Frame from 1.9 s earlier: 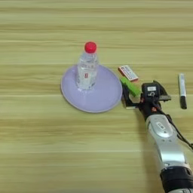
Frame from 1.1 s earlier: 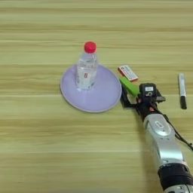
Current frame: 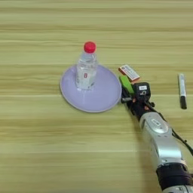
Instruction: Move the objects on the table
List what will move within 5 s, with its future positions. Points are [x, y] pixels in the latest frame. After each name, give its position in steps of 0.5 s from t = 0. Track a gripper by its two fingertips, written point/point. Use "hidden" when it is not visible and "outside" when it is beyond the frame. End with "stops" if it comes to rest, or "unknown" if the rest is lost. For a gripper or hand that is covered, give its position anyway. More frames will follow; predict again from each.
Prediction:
green rectangular block: [128, 86] [141, 78] [157, 85] [157, 87] [158, 87] [158, 87] [159, 87] [159, 87] hidden hidden [159, 87]
black robot gripper: [124, 86]/[134, 84] [135, 80]/[146, 77] [152, 86]/[162, 84] [152, 88]/[162, 85] [153, 87]/[164, 85] [151, 87]/[166, 85] [148, 86]/[170, 84] [141, 82]/[172, 79] [135, 75]/[166, 71] [128, 72]/[158, 66] [124, 72]/[152, 65]

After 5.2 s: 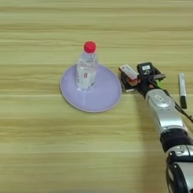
small red and white box: [129, 73] [129, 73] [129, 73] [129, 72] [129, 72] [125, 67] [122, 63] [116, 68] [110, 73] [105, 77] [105, 79]
black robot gripper: [122, 72]/[150, 64] [119, 74]/[146, 66] [121, 74]/[143, 67] [123, 73]/[140, 68] [124, 73]/[137, 69] [120, 70]/[133, 66] [117, 66]/[130, 63] [111, 72]/[123, 67] [105, 77]/[117, 72] [100, 81]/[113, 75] [97, 83]/[116, 74]

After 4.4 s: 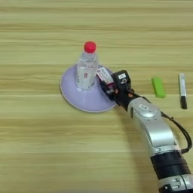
small red and white box: [105, 77] [105, 78] [104, 80] [104, 81] [104, 81] [104, 81] hidden hidden hidden hidden hidden
clear bottle with red cap: [87, 68] [86, 68] [86, 68] [85, 68] [85, 68] [85, 67] [85, 67] [85, 67] [85, 67] [87, 65] [93, 59]
black robot gripper: [100, 81]/[112, 75] [98, 82]/[116, 74] [95, 84]/[119, 74] [89, 82]/[115, 70] [80, 79]/[105, 66] [74, 76]/[99, 63] [71, 74]/[97, 62] [68, 71]/[95, 62] [71, 69]/[94, 62] [74, 67]/[95, 62] [80, 59]/[101, 56]

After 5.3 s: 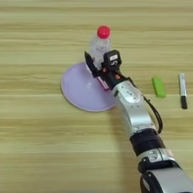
clear bottle with red cap: [99, 52] [125, 51] [139, 54] [136, 58] [137, 58] [137, 59] stops
black robot gripper: [85, 51]/[107, 50] [112, 50]/[134, 51] [127, 53]/[149, 53] [125, 58]/[146, 56] [123, 57]/[147, 56] [121, 58]/[148, 57] [119, 58]/[150, 58] [120, 69]/[152, 69] [121, 79]/[154, 79] [119, 80]/[150, 80] [122, 79]/[153, 81]

